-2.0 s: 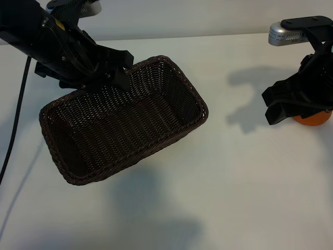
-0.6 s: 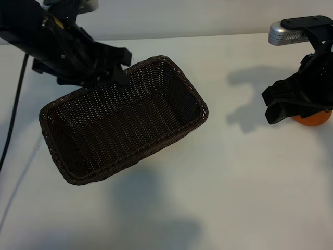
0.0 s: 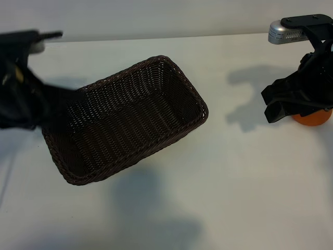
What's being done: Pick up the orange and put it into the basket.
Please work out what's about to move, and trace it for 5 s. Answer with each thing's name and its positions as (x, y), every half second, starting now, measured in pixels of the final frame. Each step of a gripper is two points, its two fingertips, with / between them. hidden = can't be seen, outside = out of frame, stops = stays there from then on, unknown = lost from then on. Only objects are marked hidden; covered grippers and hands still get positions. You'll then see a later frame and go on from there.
dark brown wicker basket: (124, 120) (124, 120) (124, 120) (124, 120) (124, 120) (124, 120) (129, 118) (135, 112) (138, 88) (163, 85) (178, 83)
robot's left gripper: (38, 120)/(68, 117) (15, 158)/(46, 151) (13, 152)/(41, 140) (45, 148)/(69, 136) (54, 157)/(77, 146) (60, 156)/(74, 149) (67, 151)/(73, 148) (70, 136)/(76, 133) (68, 107)/(73, 105) (96, 84)/(101, 82) (113, 94)/(118, 93)

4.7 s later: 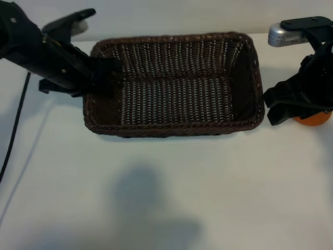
dark brown wicker basket: (174, 85) (181, 81) (187, 89) (190, 97) stops
robot's left gripper: (107, 92)/(112, 91) (119, 87)/(124, 85) (135, 95)/(140, 94) (130, 99)/(135, 98) (133, 102)/(138, 102) (133, 102)/(138, 101) (121, 104)/(146, 100) (105, 83)/(131, 80) (49, 64)/(77, 61) outside/(2, 37) outside

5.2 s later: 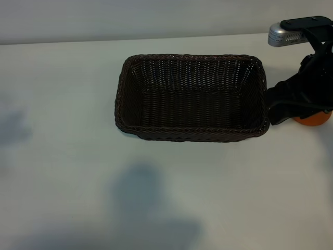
robot's right gripper: (273, 119)/(297, 114) (273, 118)/(297, 114) (273, 118)/(297, 114) (273, 118)/(297, 113) (273, 118)/(297, 113) (277, 104)/(302, 99) (307, 89)/outside (301, 96)/(325, 95) (295, 88)/(320, 88) (314, 83)/outside (308, 86)/outside

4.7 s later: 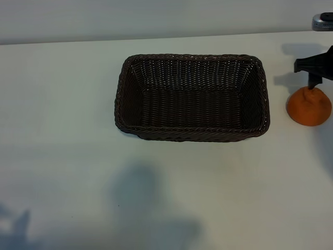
orange: (309, 106) (309, 107) (310, 107) (309, 107) (315, 100) (324, 83) (300, 88) (268, 95) (235, 101) (207, 107) (207, 110)
robot's right gripper: (313, 86)/outside (307, 86)/(332, 88) (306, 94)/(331, 95) (310, 105)/(319, 106) (318, 99)/(322, 99) (332, 77)/outside (301, 84)/(304, 84) (248, 65)/(251, 64) (210, 84)/(213, 83) (205, 100)/(208, 99) (204, 104)/(210, 102)

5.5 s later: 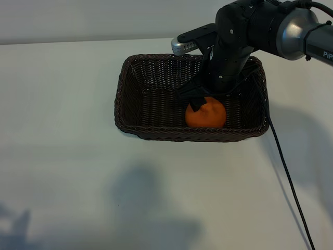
robot's right gripper: (195, 107)/(219, 98) (230, 52)/(256, 43) (287, 27)/(315, 22) (309, 23)/outside (324, 8)/outside outside outside outside outside outside outside

